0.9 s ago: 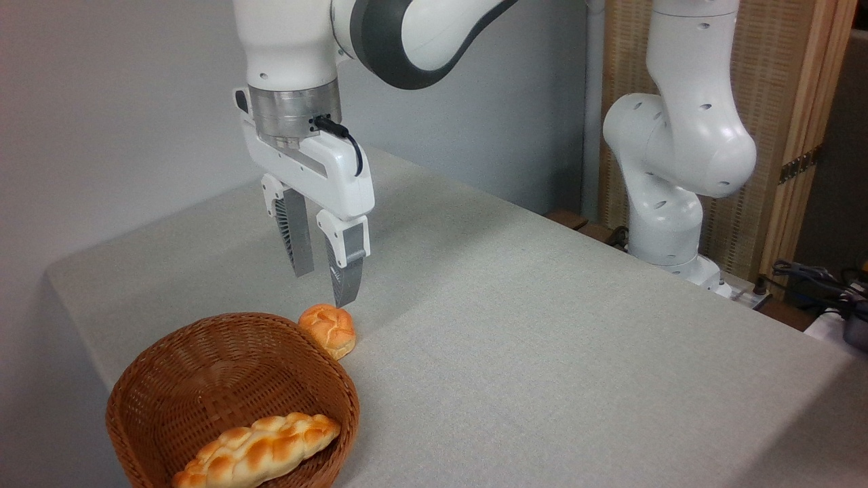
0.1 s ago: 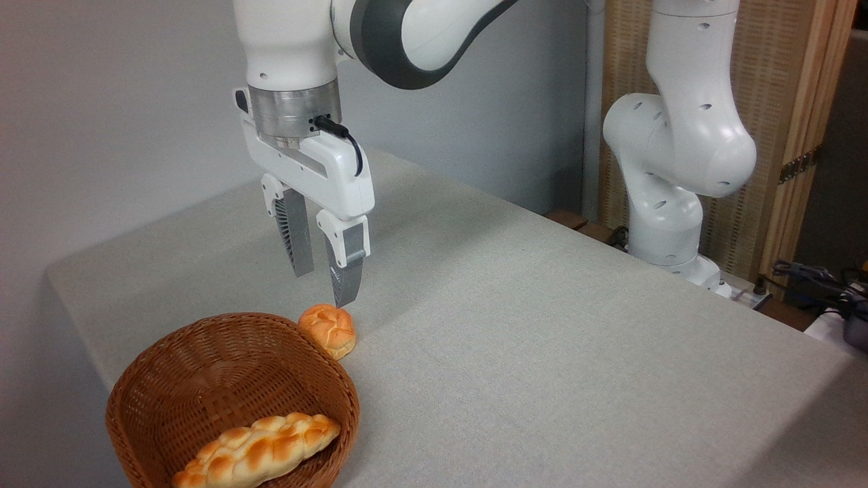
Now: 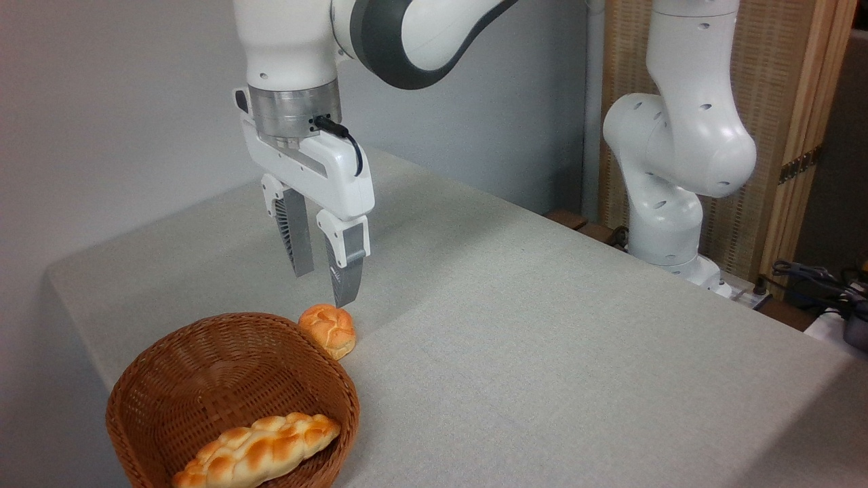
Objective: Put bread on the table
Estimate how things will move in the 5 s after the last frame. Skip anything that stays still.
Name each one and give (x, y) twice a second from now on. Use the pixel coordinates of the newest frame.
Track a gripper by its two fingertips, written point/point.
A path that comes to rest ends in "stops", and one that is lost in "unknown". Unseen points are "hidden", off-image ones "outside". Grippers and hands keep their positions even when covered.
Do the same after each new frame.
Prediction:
long braided bread loaf: (256, 453) (256, 453) (256, 453) (256, 453) (256, 453) (256, 453) (256, 453) (247, 439) (235, 421) (224, 404) (305, 343)
robot gripper: (305, 272)/(345, 302) (302, 272)/(342, 303) (300, 272)/(340, 303) (279, 280)/(321, 313) (251, 327)/(295, 366) (255, 390)/(301, 429) (257, 423)/(301, 462) (250, 414)/(288, 448) (242, 396)/(273, 424) (235, 378)/(258, 400) (312, 319)/(334, 335)

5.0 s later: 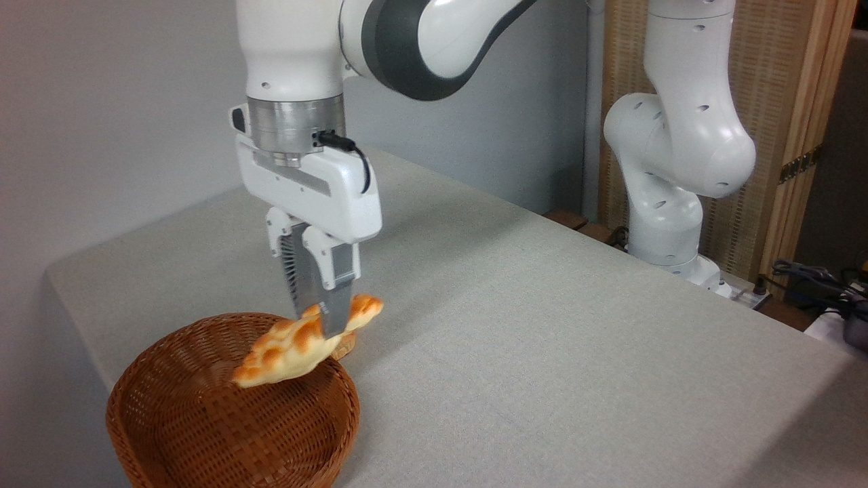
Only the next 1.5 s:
long braided bread loaf: (305, 343) (357, 332) (376, 333) (398, 350)
robot gripper: (312, 319)/(334, 335) (364, 309)/(389, 327) (384, 314)/(410, 332) (382, 309)/(421, 336)

